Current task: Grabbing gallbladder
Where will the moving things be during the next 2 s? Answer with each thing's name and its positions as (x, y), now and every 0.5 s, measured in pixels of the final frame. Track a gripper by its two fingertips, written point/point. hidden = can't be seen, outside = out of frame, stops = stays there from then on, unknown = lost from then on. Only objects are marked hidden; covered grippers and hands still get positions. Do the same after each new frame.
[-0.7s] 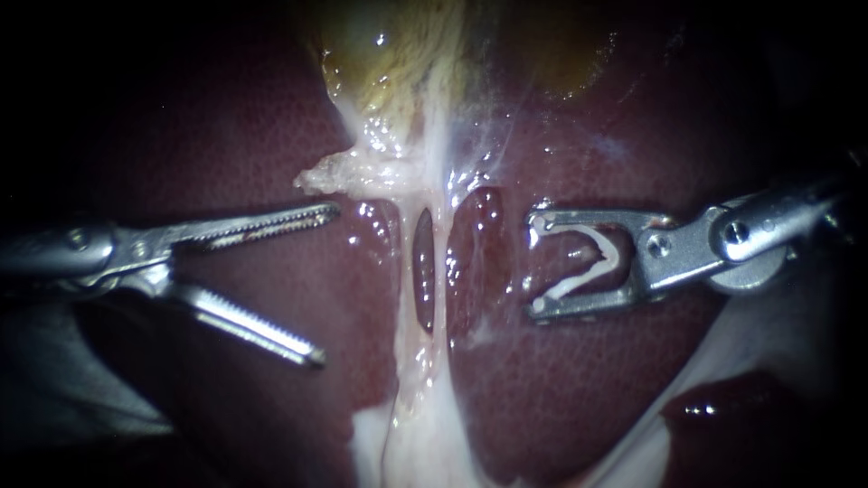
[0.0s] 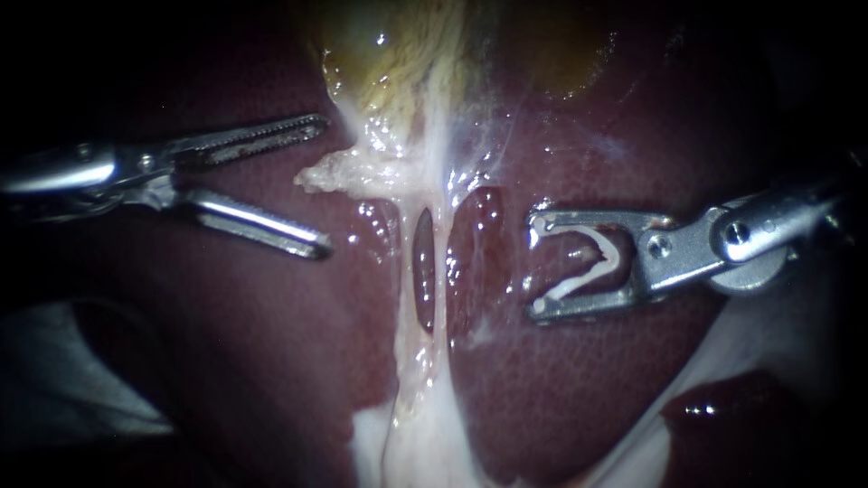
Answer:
gallbladder with pale neck: (399, 98) (400, 99) (398, 96) (391, 85) (385, 73)
left gripper: (327, 123)/(327, 249) (355, 178)/(361, 239) (350, 179)/(355, 193) (318, 143)/(322, 155) (292, 111)/(297, 125)

